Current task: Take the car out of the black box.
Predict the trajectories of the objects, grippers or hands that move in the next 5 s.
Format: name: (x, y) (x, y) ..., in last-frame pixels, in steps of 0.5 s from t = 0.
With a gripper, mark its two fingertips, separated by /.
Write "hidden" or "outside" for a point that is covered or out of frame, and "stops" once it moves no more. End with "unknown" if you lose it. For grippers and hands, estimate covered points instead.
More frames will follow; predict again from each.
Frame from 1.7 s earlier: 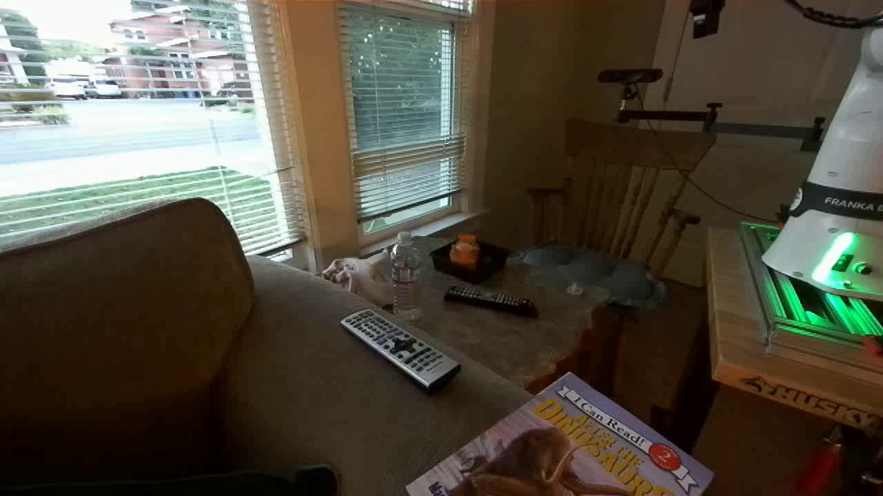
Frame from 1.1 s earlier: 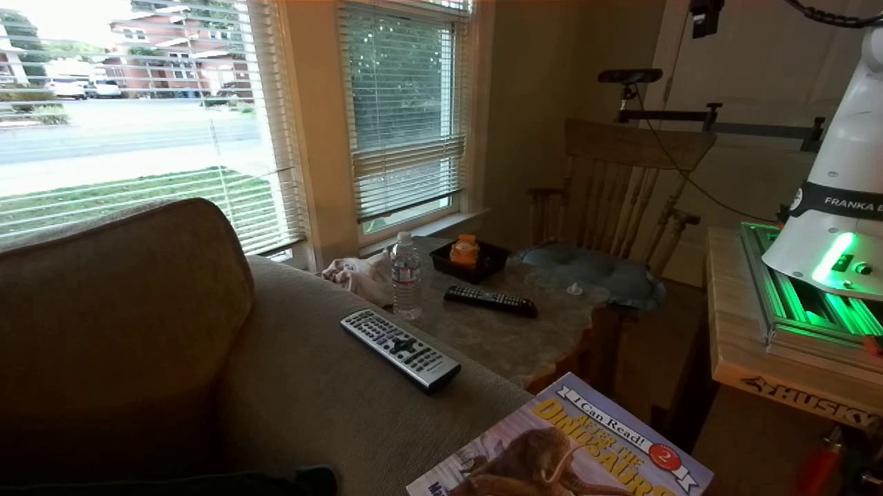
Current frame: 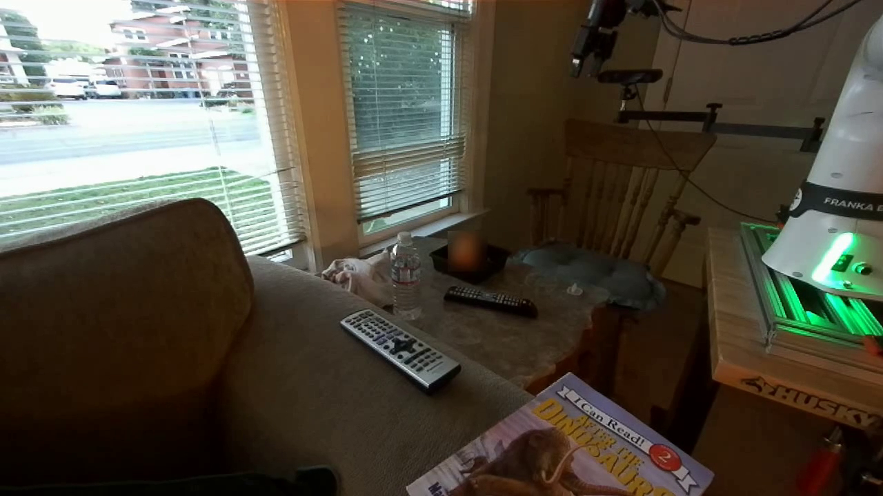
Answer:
gripper: (593, 76)/(576, 76) (570, 97)/(552, 96) (570, 96)/(551, 95) (547, 132)/(527, 134) (505, 165)/(485, 167) (490, 190)/(465, 192) (487, 194)/(462, 196) (488, 203)/(461, 204) (480, 218)/(453, 219) (471, 224)/(442, 223) (474, 229)/(444, 229)

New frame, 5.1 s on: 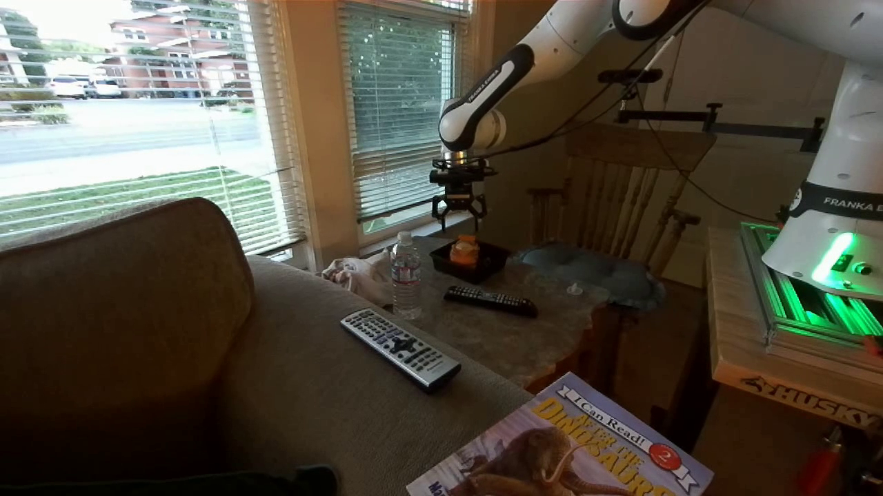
orange toy car: (465, 254) (465, 254) (465, 254) (465, 254) (465, 254) (465, 254) (465, 254) (464, 254) (461, 253) (452, 247) (441, 238)
gripper: (476, 231)/(446, 232) (485, 241)/(455, 244) (484, 243)/(454, 246) (478, 240)/(448, 241) (475, 240)/(446, 242) (478, 241)/(449, 244) (481, 246)/(452, 249) (478, 248)/(455, 250) (475, 246)/(453, 249) (464, 237)/(441, 240) (455, 225)/(431, 229)

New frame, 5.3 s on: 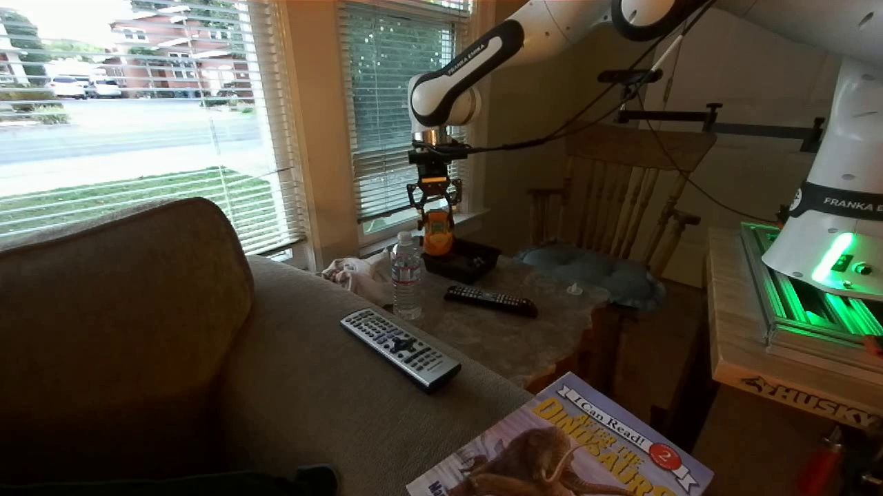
orange toy car: (437, 233) (430, 220) (424, 218) (417, 221) (411, 223) (414, 228) (421, 234) (421, 245) stops
gripper: (450, 219)/(426, 222) (443, 206)/(419, 207) (438, 206)/(414, 205) (425, 212)/(402, 207) (428, 217)/(406, 211) (432, 221)/(411, 215) (436, 226)/(415, 220) (437, 227)/(419, 222) (444, 223)/(417, 217) (446, 223)/(416, 219) (444, 213)/(412, 215)

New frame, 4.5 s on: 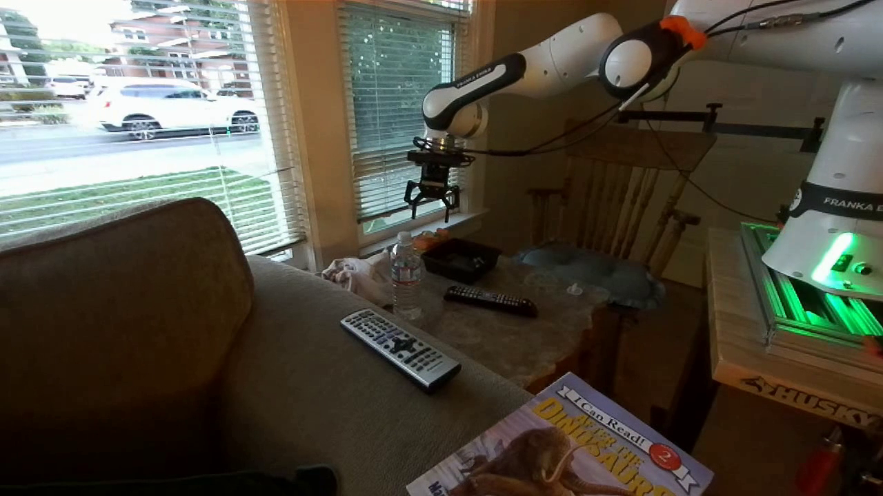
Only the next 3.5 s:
gripper: (446, 222)/(416, 219) (443, 212)/(411, 214) (421, 200)/(390, 201) (413, 197)/(384, 197) (409, 202)/(380, 202) (415, 192)/(387, 196) (407, 187)/(380, 193) (407, 194)/(381, 199)

